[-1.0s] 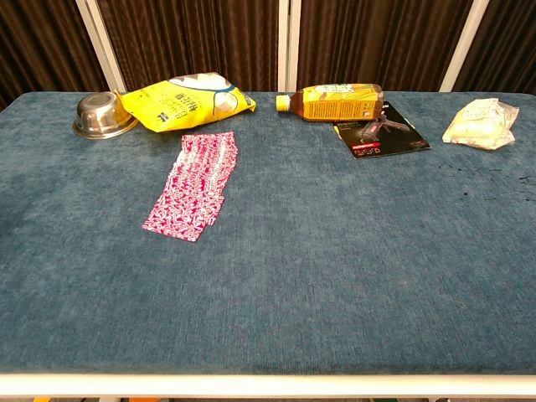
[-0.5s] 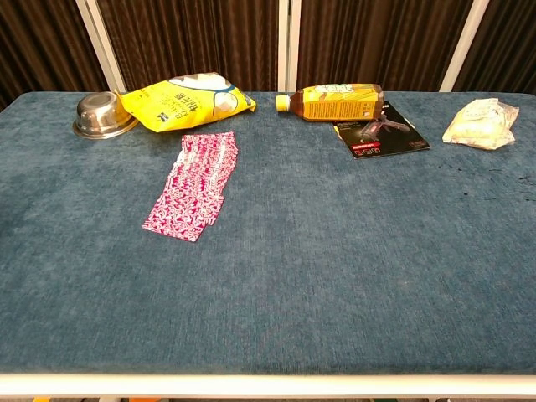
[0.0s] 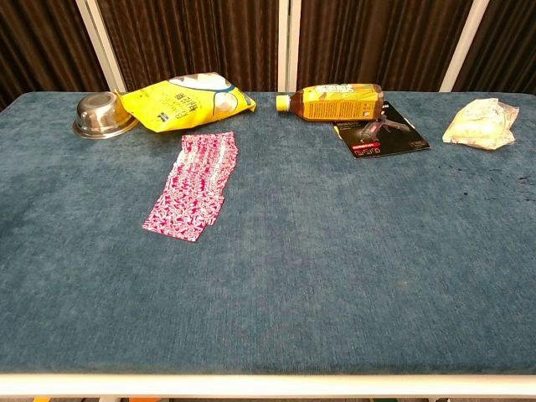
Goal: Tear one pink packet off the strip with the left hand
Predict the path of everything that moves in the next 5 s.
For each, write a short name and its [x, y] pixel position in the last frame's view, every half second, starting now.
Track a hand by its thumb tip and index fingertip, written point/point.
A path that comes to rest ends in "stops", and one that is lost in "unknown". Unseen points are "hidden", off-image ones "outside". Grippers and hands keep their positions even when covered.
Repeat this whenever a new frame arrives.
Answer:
pink patterned packet: [175, 224] [175, 224] [175, 224] [175, 224] [175, 224] [173, 222] [143, 215] [82, 205] [78, 204] hidden hidden
left hand: outside outside [60, 230]/[117, 188] [114, 238]/[165, 201] [140, 247]/[184, 215] [136, 250]/[179, 221] [101, 248]/[143, 217] [42, 235]/[84, 205] [100, 221]/[141, 189] [142, 233]/[182, 204] [137, 239]/[176, 214]

